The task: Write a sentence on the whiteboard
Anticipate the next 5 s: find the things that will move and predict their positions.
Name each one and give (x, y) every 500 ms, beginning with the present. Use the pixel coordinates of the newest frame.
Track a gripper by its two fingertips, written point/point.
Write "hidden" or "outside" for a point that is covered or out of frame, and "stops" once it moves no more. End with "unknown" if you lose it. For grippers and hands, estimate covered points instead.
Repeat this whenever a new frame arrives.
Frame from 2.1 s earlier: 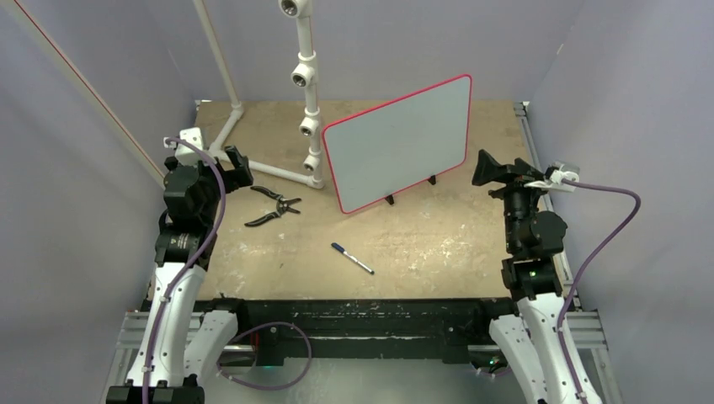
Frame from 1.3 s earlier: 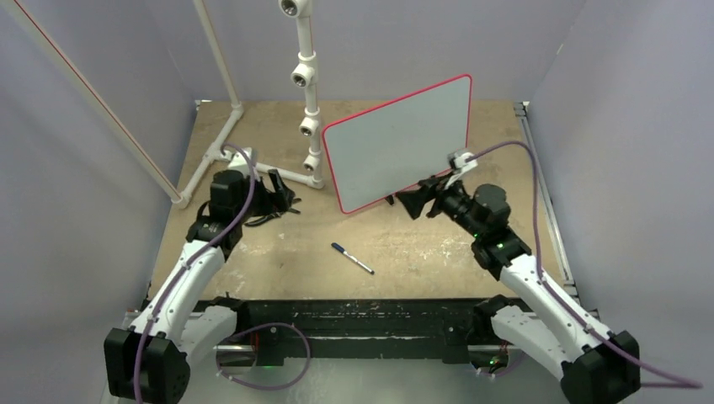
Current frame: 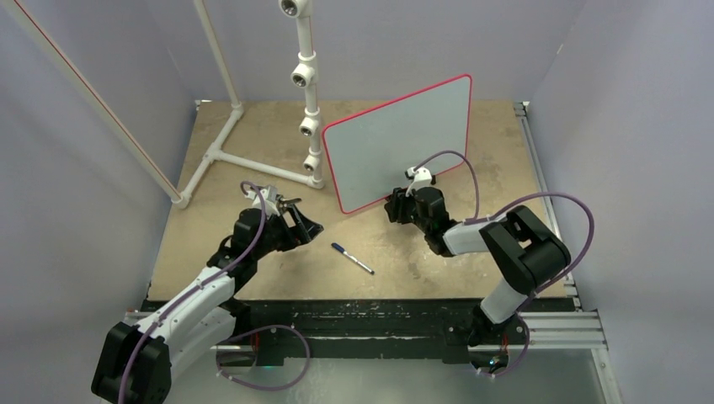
red-framed whiteboard: (397, 144) (397, 144) (397, 144) (397, 143) (397, 146) (395, 153) (388, 159) (376, 160) stops
robot's left gripper: (301, 233)/(321, 227) (301, 234)/(320, 228) (300, 235)/(320, 229) (300, 236)/(320, 230) (299, 238)/(319, 232) (297, 237)/(318, 232) (295, 235)/(315, 230) (293, 234)/(314, 229) (285, 221)/(310, 218) (285, 196)/(311, 208) (288, 196)/(313, 212)
robot's right gripper: (385, 204)/(397, 202) (386, 199)/(395, 197) (386, 194)/(393, 192) (383, 197)/(389, 194) (384, 197)/(386, 196) (383, 206)/(384, 205) (375, 212)/(376, 211) (365, 214)/(366, 213) (351, 222)/(366, 213) (344, 267)/(354, 258) (350, 268)/(359, 261)

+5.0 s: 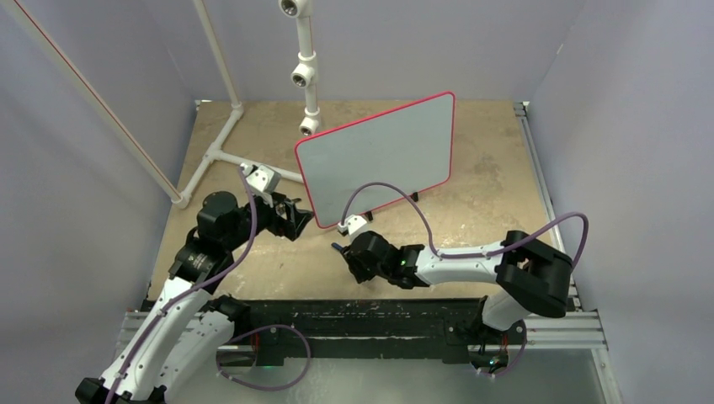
white marker: (355, 260) (355, 260) (355, 252) (350, 228) (348, 227) (346, 228) (345, 219) (342, 213) (339, 213) (339, 215) (340, 220)
blue marker cap: (337, 247) (338, 248) (343, 237) (336, 208) (332, 207) (328, 209) (322, 203) (317, 198) (314, 198) (313, 200) (315, 205)
robot's left gripper: (288, 196)/(313, 212) (294, 199)/(316, 216) (305, 204)/(322, 219) (318, 199)/(330, 200) (328, 196)/(334, 194) (333, 198)/(334, 198) (322, 192)/(322, 191) (318, 187)/(317, 186) (316, 186)/(315, 185) (314, 185)/(313, 185) (315, 192)/(314, 191)
robot's right gripper: (350, 268)/(359, 260) (358, 267)/(364, 262) (362, 262)/(362, 262) (357, 234)/(357, 234) (353, 232)/(353, 232) (352, 232)/(352, 231) (349, 230)/(365, 212) (333, 222)/(346, 211) (331, 215)/(336, 211) (333, 210)/(334, 210) (339, 217)/(340, 216)

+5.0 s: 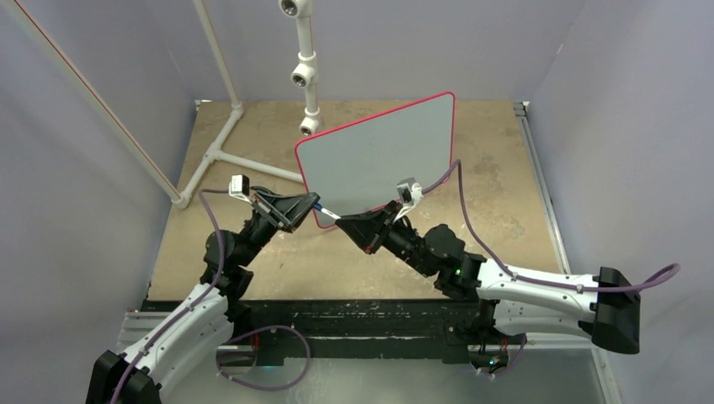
white marker: (340, 220) (350, 219) (360, 219) (370, 219) (367, 220) (369, 212) (371, 198) (361, 184) (351, 175) (341, 170) (333, 167)
blue marker cap: (315, 205) (312, 220) (310, 236) (308, 251) (312, 254) (325, 252) stops
robot's left gripper: (314, 191)/(314, 191) (289, 179)/(289, 178) (303, 220)/(305, 219) (310, 243)/(312, 243) (308, 247)/(316, 244) (295, 223)/(319, 217) (286, 175)/(309, 178) (298, 167)/(312, 173) (303, 169)/(309, 171) stops
robot's right gripper: (339, 217)/(340, 216) (354, 216)/(355, 215) (369, 218)/(370, 217) (371, 219)/(372, 218) (367, 221)/(368, 221) (367, 217)/(368, 217) (375, 207)/(375, 206) (372, 191)/(373, 190) (354, 172)/(355, 171) (342, 170)/(343, 169) (331, 168)/(332, 167)

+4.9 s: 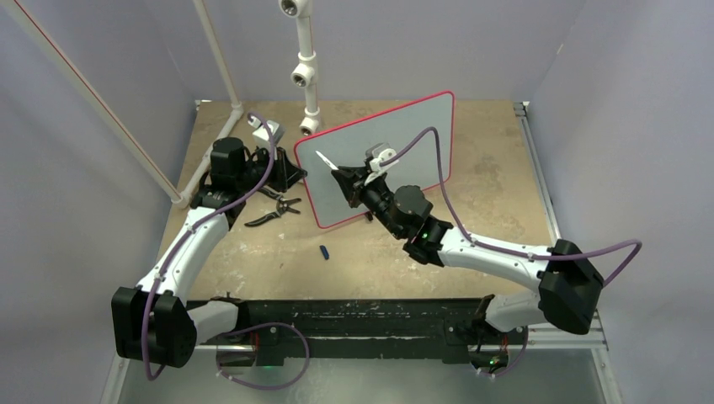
white marker: (334, 167) (331, 164) (325, 164) (326, 170) (329, 178) (332, 185) (330, 190) (338, 183) (345, 177) (340, 176) (337, 171)
robot's right gripper: (334, 169)/(335, 168) (330, 164)/(331, 164) (325, 163)/(326, 162) (320, 169)/(321, 168) (331, 174)/(333, 173) (333, 182)/(334, 182) (327, 189)/(328, 188) (336, 182)/(337, 181) (344, 179)/(345, 178) (339, 175)/(340, 174) (338, 170)/(339, 170)

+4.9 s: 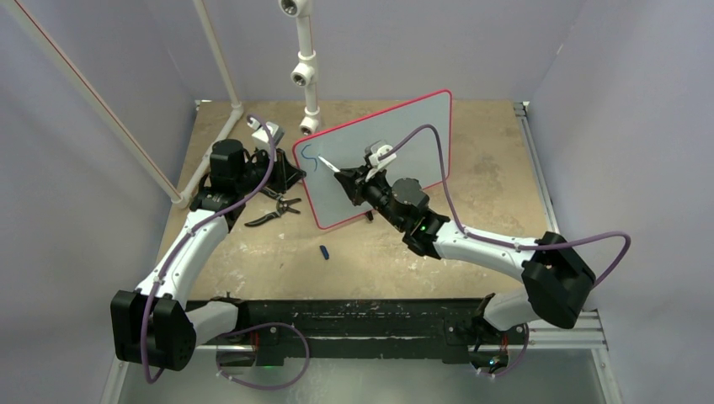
white marker: (337, 171) (339, 175) (341, 177) (342, 175) (344, 173) (345, 176) (346, 172) (346, 171) (349, 172) (351, 176) (356, 171)
robot's right gripper: (338, 170)/(339, 170) (340, 178)/(341, 177) (340, 174)/(341, 173) (342, 170)/(343, 169) (344, 172)/(345, 172) (345, 176)/(346, 175) (346, 172)/(347, 171) (346, 170)/(348, 170) (350, 171)/(351, 171) (352, 175)/(353, 175) (357, 170)/(358, 169)

